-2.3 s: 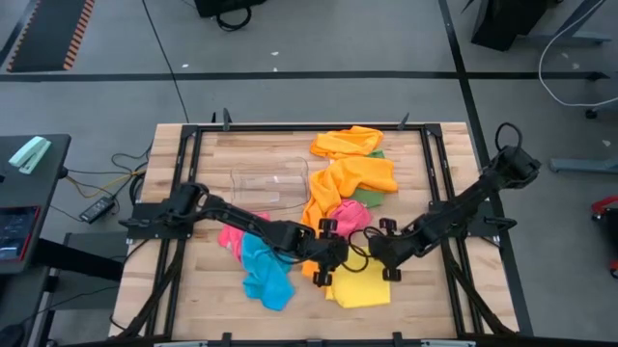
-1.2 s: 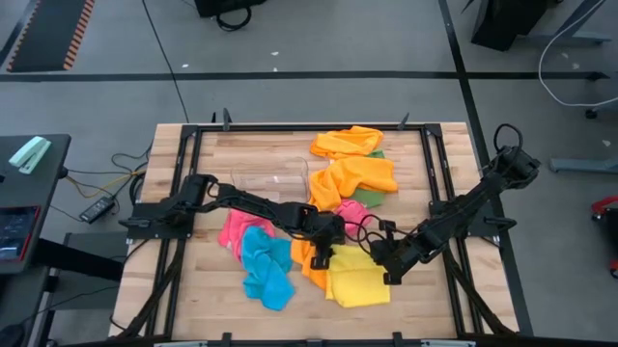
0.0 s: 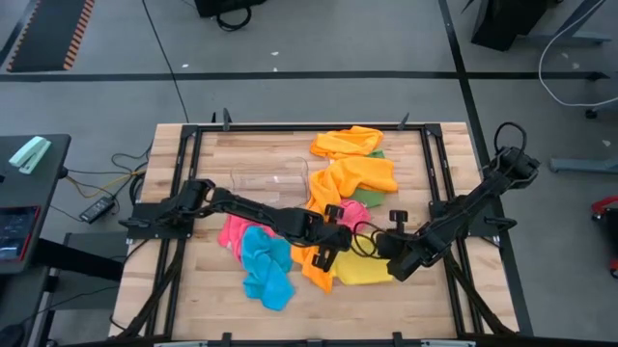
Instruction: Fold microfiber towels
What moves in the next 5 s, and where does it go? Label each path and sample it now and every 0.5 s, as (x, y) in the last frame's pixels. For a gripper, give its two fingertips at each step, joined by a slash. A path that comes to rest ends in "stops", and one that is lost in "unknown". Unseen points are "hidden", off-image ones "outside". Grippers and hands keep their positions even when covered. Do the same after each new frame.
robot's left gripper: (341, 239)/(341, 241) (340, 248)/(339, 250) (341, 248)/(340, 250) (341, 239)/(340, 240) (340, 235)/(339, 236) (338, 246)/(338, 247) (343, 257)/(342, 259) (343, 265)/(342, 266) (343, 266)/(341, 269) (340, 271)/(338, 274) (339, 272)/(337, 275)
robot's right gripper: (381, 239)/(381, 238) (376, 248)/(376, 247) (375, 245)/(375, 244) (374, 238)/(373, 237) (375, 236)/(375, 235) (375, 238)/(375, 237) (379, 246)/(379, 245) (382, 260)/(380, 254) (385, 266)/(382, 257) (385, 275)/(384, 265) (374, 271)/(373, 261)

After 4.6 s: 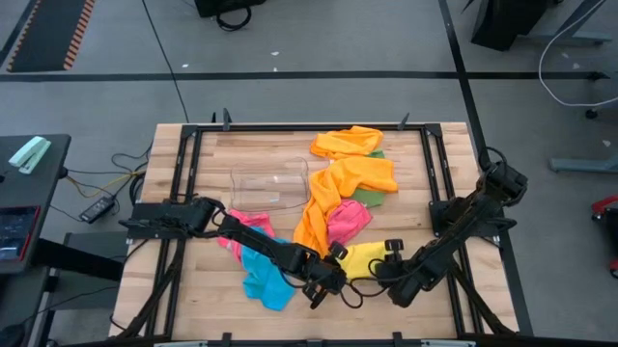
robot's left gripper: (340, 271)/(337, 274) (338, 272)/(336, 275) (339, 272)/(337, 276) (344, 275)/(342, 280) (357, 257)/(356, 270) (350, 259)/(348, 277) (331, 256)/(329, 277) (346, 256)/(345, 278) (356, 254)/(357, 275) (345, 261)/(345, 282) (340, 262)/(339, 283)
robot's right gripper: (384, 277)/(383, 267) (367, 270)/(367, 260) stops

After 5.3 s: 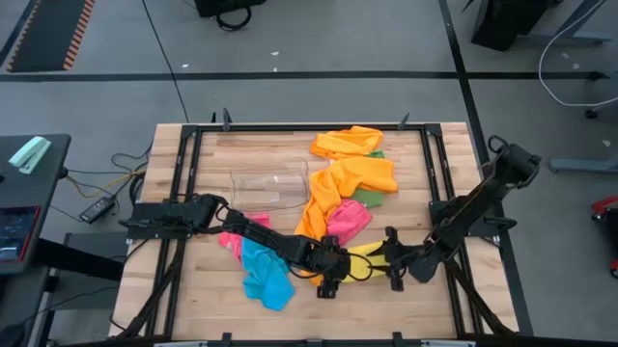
robot's left gripper: (340, 262)/(339, 283) (347, 260)/(345, 282) (347, 259)/(345, 282) (347, 261)/(343, 283) (349, 281)/(336, 299) (358, 284)/(344, 298) (360, 279)/(346, 292) (360, 275)/(347, 286) (355, 281)/(351, 284) (359, 282)/(359, 283) (367, 274)/(366, 275)
robot's right gripper: (367, 266)/(366, 255) (362, 267)/(364, 256) (359, 263)/(360, 252) (370, 262)/(367, 254) (373, 262)/(371, 253) (376, 260)/(375, 251) (376, 260)/(375, 251) (375, 261)/(375, 252) (377, 268)/(377, 259) (371, 270)/(370, 262) (371, 278)/(369, 270)

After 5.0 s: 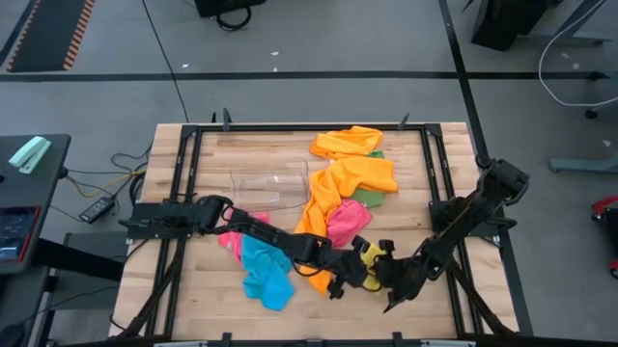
robot's left gripper: (367, 274)/(366, 275) (364, 277)/(363, 278) (365, 275)/(364, 277) (370, 267)/(369, 268) (373, 254)/(372, 256) (376, 253)/(375, 256) (380, 244)/(377, 254) (380, 243)/(376, 253) (379, 246)/(376, 256) (380, 249)/(377, 258) (377, 254)/(374, 262)
robot's right gripper: (371, 278)/(369, 270) (375, 256)/(376, 248) (383, 250)/(385, 243) (381, 252)/(381, 246) (380, 253)/(381, 246) (380, 254)/(381, 247) (379, 254)/(380, 248) (386, 258)/(387, 251) (389, 279)/(388, 271) (379, 281)/(378, 273) (383, 277)/(383, 270)

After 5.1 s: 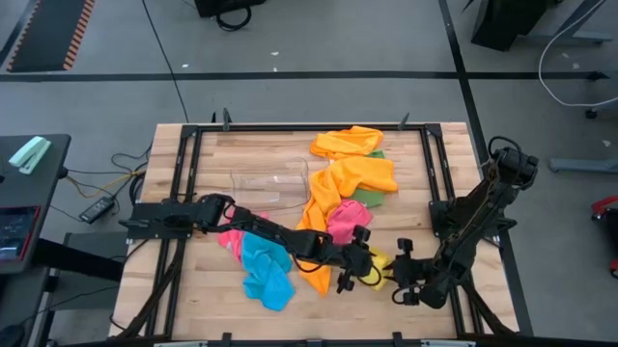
robot's left gripper: (375, 258)/(372, 266) (367, 265)/(365, 272) (368, 266)/(366, 273) (368, 267)/(366, 274) (371, 269)/(369, 275) (370, 268)/(368, 273) (368, 269)/(367, 274) (360, 272)/(359, 277) (356, 275)/(355, 278) (349, 274)/(348, 278) (349, 274)/(348, 277)
robot's right gripper: (384, 276)/(383, 269) (382, 274)/(381, 264) (374, 270)/(374, 254) (377, 264)/(378, 251) (378, 264)/(380, 250) (379, 265)/(381, 250) (379, 253)/(383, 240) (374, 263)/(381, 248) (380, 269)/(390, 255) (383, 263)/(388, 258) (383, 261)/(383, 260)

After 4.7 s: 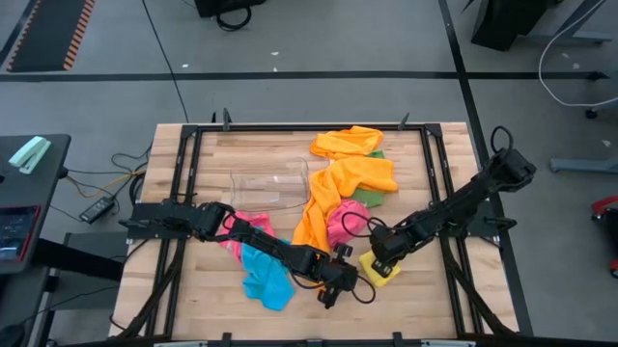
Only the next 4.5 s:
yellow microfiber towel: (380, 268) (379, 265) (386, 263) (391, 260) (391, 255) (383, 249) (378, 248) (376, 245) (375, 242) (375, 240)
robot's left gripper: (349, 274)/(348, 278) (349, 274)/(348, 277) (356, 271)/(355, 276) (371, 251)/(370, 268) (379, 232)/(380, 252) (378, 227)/(381, 247) (377, 222)/(381, 242) (379, 227)/(381, 244) (380, 231)/(381, 234) (368, 229)/(368, 230)
robot's right gripper: (386, 261)/(386, 260) (386, 258)/(386, 257) (393, 255)/(393, 254) (395, 252)/(395, 250) (394, 247)/(395, 246) (386, 241)/(387, 240) (380, 240)/(381, 239) (383, 238)/(383, 237) (383, 238)/(383, 234) (391, 248)/(394, 236)

